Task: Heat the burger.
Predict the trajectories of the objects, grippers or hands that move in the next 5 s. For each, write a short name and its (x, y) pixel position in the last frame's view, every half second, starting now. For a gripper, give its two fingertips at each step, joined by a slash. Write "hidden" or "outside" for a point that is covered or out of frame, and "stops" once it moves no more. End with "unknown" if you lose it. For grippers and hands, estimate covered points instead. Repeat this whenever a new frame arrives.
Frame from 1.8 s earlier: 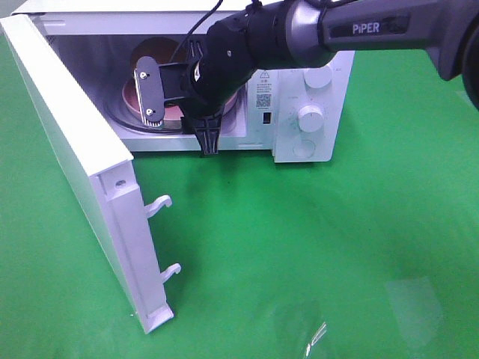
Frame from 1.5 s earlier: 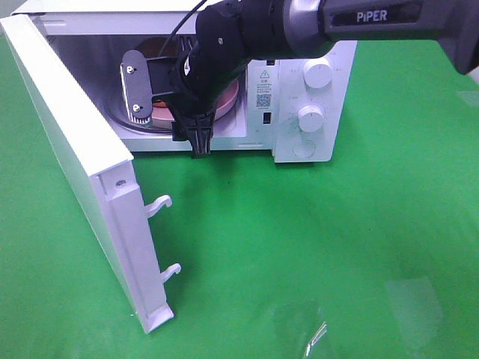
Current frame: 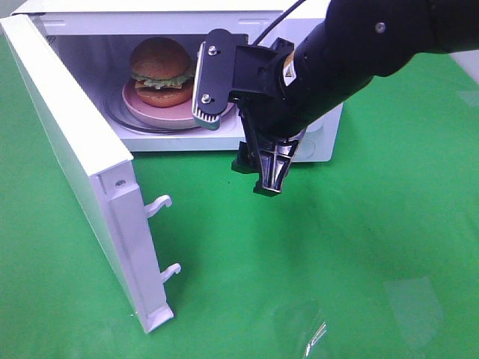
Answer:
right gripper: (237, 164)/(238, 101) (309, 171)/(313, 116) (382, 178)/(388, 131) (425, 182)/(433, 140) outside outside outside outside outside outside outside

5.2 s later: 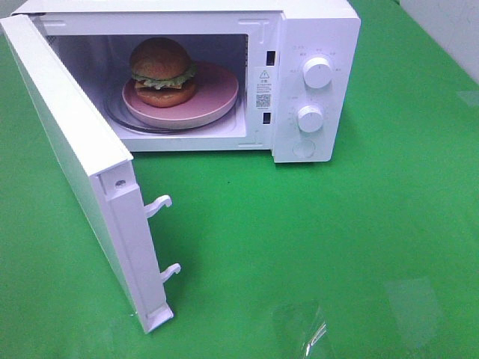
white microwave door: (85, 162) (85, 162) (85, 162) (85, 162) (85, 162) (85, 162) (96, 157) (128, 138) (148, 117) (154, 102) (155, 98)
left gripper: outside outside outside outside outside (43, 163)/(45, 169) (70, 167)/(72, 173) (115, 158)/(117, 163) (149, 142)/(153, 147) (176, 116)/(181, 119) (195, 110)/(200, 113)

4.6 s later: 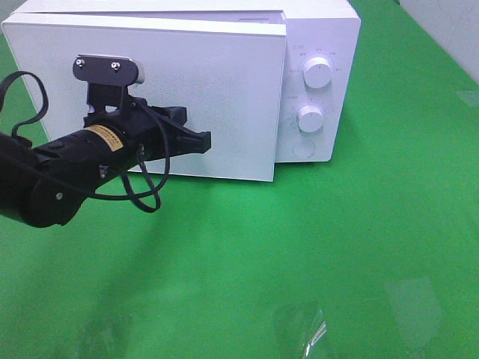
left gripper: (181, 112)/(186, 115) (199, 110)/(203, 113) (216, 108)/(221, 110) (213, 105)/(217, 108) (213, 98)/(217, 100) (208, 155)/(212, 159) (149, 185)/(150, 193) outside outside outside outside

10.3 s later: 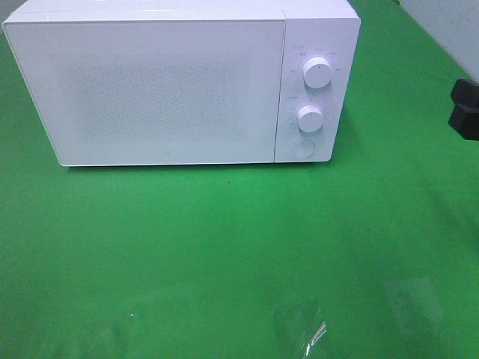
right gripper: (457, 90)/(478, 90) (396, 117)/(455, 120) (348, 129)/(410, 132) (321, 123)/(377, 125) (301, 118)/(350, 118) (290, 114)/(332, 116) (294, 112)/(328, 120) (299, 111)/(323, 123) (305, 109)/(317, 128) (311, 107)/(309, 131) (311, 108)/(312, 133)

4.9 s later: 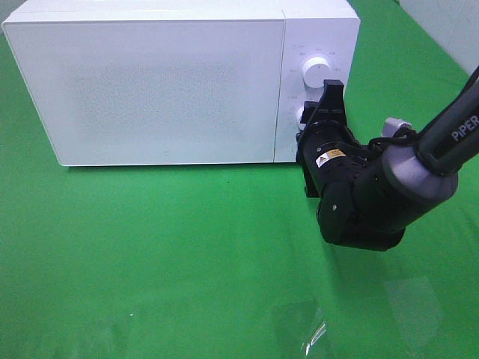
right gripper: (311, 107)/(309, 131) (313, 114)/(322, 142) (315, 120)/(335, 152) (304, 130)/(338, 127) (312, 160)/(337, 152) (394, 230)/(412, 220) outside outside outside outside outside

